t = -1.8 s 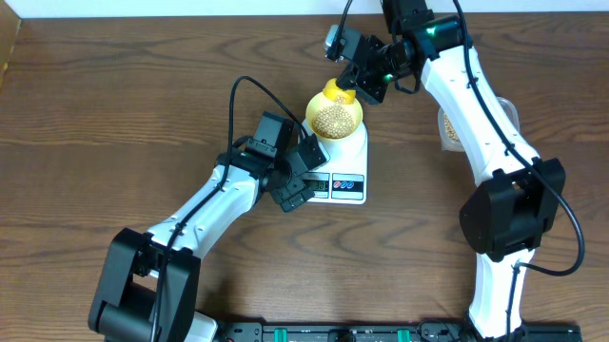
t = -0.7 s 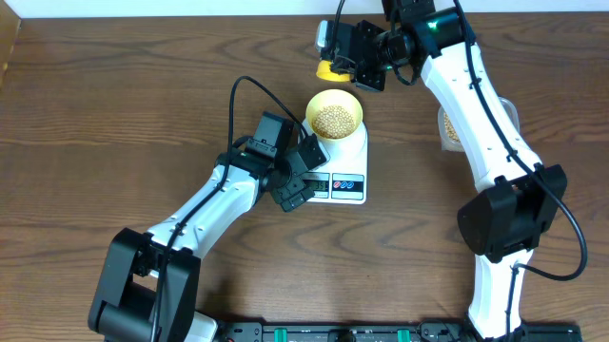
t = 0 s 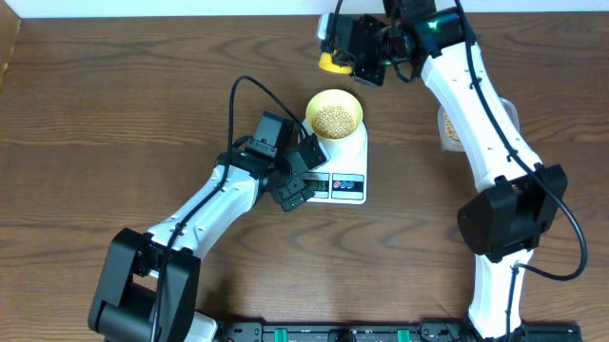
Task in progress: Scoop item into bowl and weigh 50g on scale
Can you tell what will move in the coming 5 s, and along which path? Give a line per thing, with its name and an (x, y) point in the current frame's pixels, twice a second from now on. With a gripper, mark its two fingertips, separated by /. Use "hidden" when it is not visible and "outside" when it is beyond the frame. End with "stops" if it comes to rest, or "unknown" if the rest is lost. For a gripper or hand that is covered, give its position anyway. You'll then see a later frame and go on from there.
yellow plastic scoop: (342, 60) (373, 22) (410, 32) (424, 50) (476, 65) (496, 79) (502, 98) (493, 111) (491, 114) (497, 114) (500, 106)
robot's left gripper: (288, 153)/(308, 190) (286, 141)/(307, 179) (278, 160)/(308, 190) (282, 155)/(311, 186) (298, 173)/(312, 213) (308, 174)/(317, 216) stops
robot's right gripper: (336, 59)/(336, 59) (374, 18)/(374, 18) (409, 24)/(409, 24) (422, 41)/(422, 41) (475, 51)/(475, 51) (500, 64)/(500, 64) (501, 87)/(501, 87) (482, 103)/(482, 103) (477, 102)/(477, 102) (498, 98)/(498, 98) (511, 87)/(511, 87)

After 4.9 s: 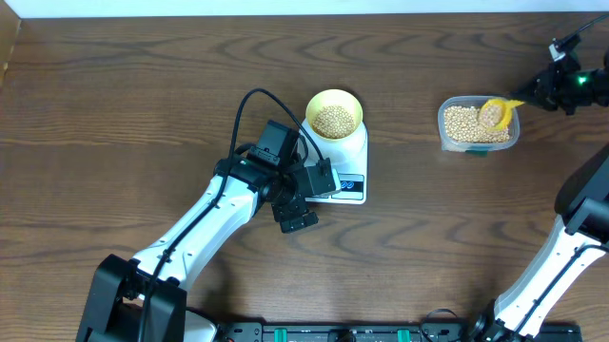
yellow plastic scoop: (501, 110) (494, 88) (486, 66) (435, 69) (384, 72) (362, 76) (350, 80) stops
robot's left gripper: (308, 174)/(317, 216) (308, 174)/(317, 216) (308, 174)/(317, 216) (308, 174)/(317, 216) (308, 174)/(317, 216) (308, 174)/(317, 216) (308, 174)/(317, 216) (309, 170)/(319, 212) (291, 173)/(308, 213) (288, 162)/(311, 198) (288, 162)/(311, 198)
robot's right gripper: (512, 93)/(512, 93) (510, 69)/(510, 69) (504, 51)/(504, 51) (446, 45)/(446, 45) (390, 54)/(390, 54) (361, 61)/(361, 61) (353, 63)/(353, 63) stops

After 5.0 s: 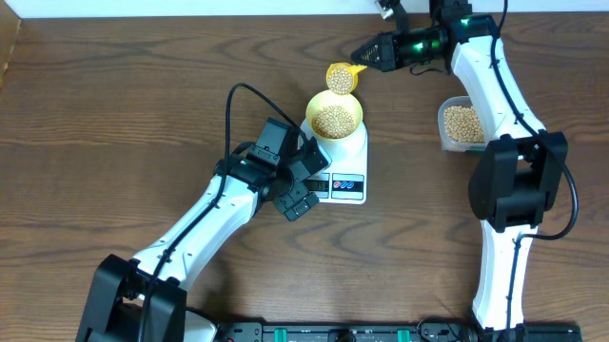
yellow plastic scoop: (349, 75) (349, 75) (349, 74) (349, 74) (349, 74) (349, 75) (346, 77) (341, 79) (339, 75) (339, 75) (337, 67)
robot's right gripper: (353, 58)/(353, 58) (353, 58)/(353, 58) (353, 57)/(353, 57) (353, 57)/(353, 57) (353, 57)/(353, 57) (354, 58)/(354, 58) (348, 63)/(348, 63) (344, 65)/(344, 65) (341, 62)/(341, 62) (341, 62)/(341, 62) (338, 56)/(338, 56)

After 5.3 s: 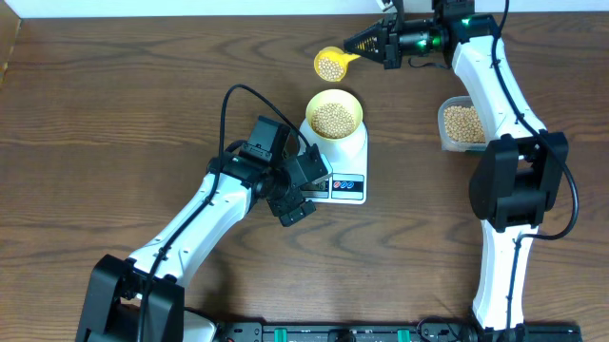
yellow plastic scoop: (339, 62) (343, 42) (349, 36) (347, 51) (344, 75) (344, 82) (347, 79) stops
robot's right gripper: (345, 47)/(345, 47) (358, 21)/(358, 21) (361, 20)/(361, 20) (360, 31)/(360, 31) (352, 62)/(352, 62) (344, 72)/(344, 72) (348, 67)/(348, 67) stops

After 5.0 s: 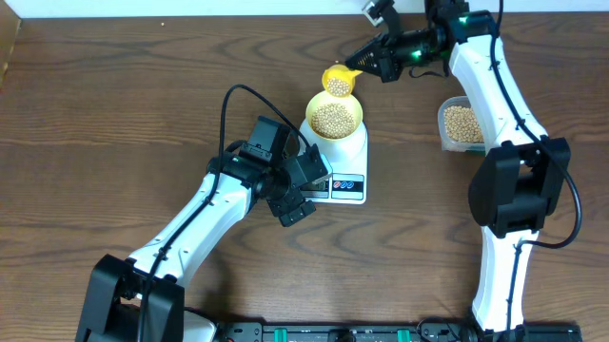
yellow plastic scoop: (345, 77) (350, 73) (356, 69) (455, 77) (482, 109) stops
robot's right gripper: (348, 63)/(348, 63) (347, 63)/(347, 63) (364, 52)/(364, 52) (471, 63)/(471, 63) (484, 93)/(484, 93) (471, 82)/(514, 88) (483, 42)/(530, 46) stops

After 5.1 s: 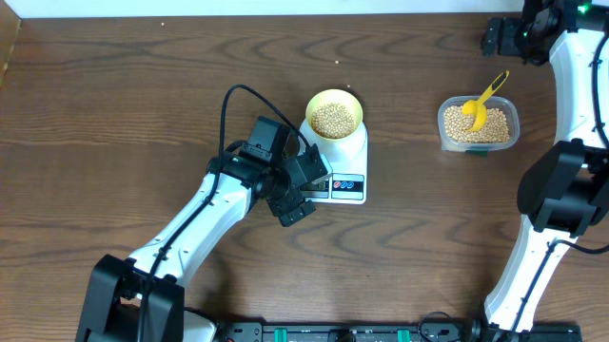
yellow plastic scoop: (481, 105) (481, 105) (481, 105) (481, 105) (482, 107) (488, 103) (502, 92) (502, 93) (502, 86) (497, 77) (465, 65)
robot's right gripper: (484, 42)/(530, 46) (484, 42)/(530, 46) (483, 45)/(528, 49) (493, 68)/(516, 72) (475, 81)/(494, 83) (487, 83)/(487, 83) (499, 62)/(499, 62) (496, 67)/(496, 67) (503, 63)/(503, 63) (506, 46)/(506, 46) (451, 33)/(451, 33)

